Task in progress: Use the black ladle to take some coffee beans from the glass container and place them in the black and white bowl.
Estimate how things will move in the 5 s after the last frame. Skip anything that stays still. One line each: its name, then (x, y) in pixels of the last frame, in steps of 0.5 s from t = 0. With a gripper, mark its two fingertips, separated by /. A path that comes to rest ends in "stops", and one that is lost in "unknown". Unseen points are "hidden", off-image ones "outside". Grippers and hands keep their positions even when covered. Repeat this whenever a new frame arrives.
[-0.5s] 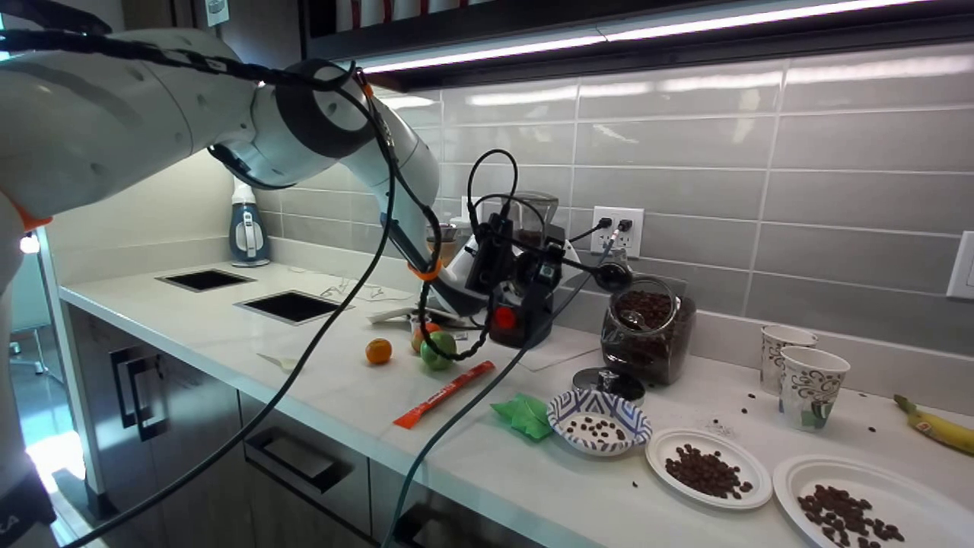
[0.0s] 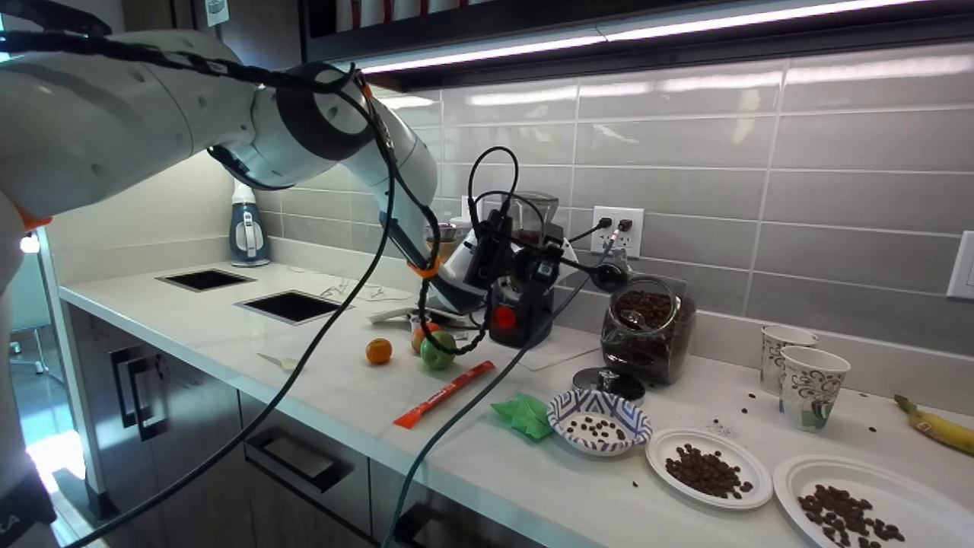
black ladle: (575, 265) (563, 262) (550, 259) (540, 260) (538, 276) (531, 287) (522, 293) (518, 297) (523, 307) (529, 318) (536, 329)
gripper: (557, 249)/(555, 255) (558, 262)/(555, 268) (555, 263)/(552, 268) (537, 252)/(533, 256) (542, 271)/(538, 274) (538, 289)/(535, 290) (526, 297)/(522, 298) (522, 298)/(518, 297) (523, 304)/(520, 304) (535, 319)/(531, 319) (540, 334)/(536, 334)

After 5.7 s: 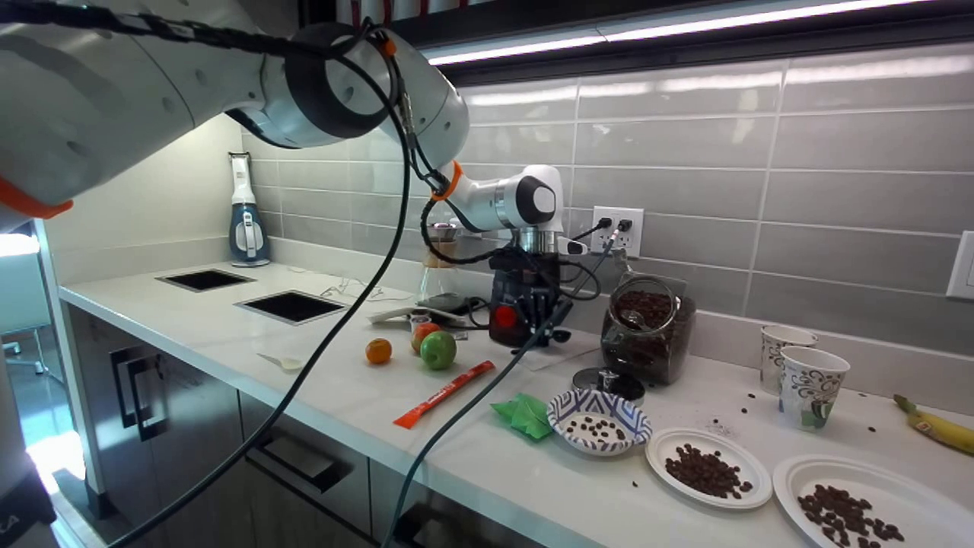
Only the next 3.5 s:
gripper: (546, 346)/(542, 346) (551, 346)/(535, 344) (552, 335)/(519, 327) (538, 317)/(506, 307) (536, 300)/(505, 290) (534, 283)/(502, 274) (537, 277)/(504, 269) (539, 277)/(505, 268)

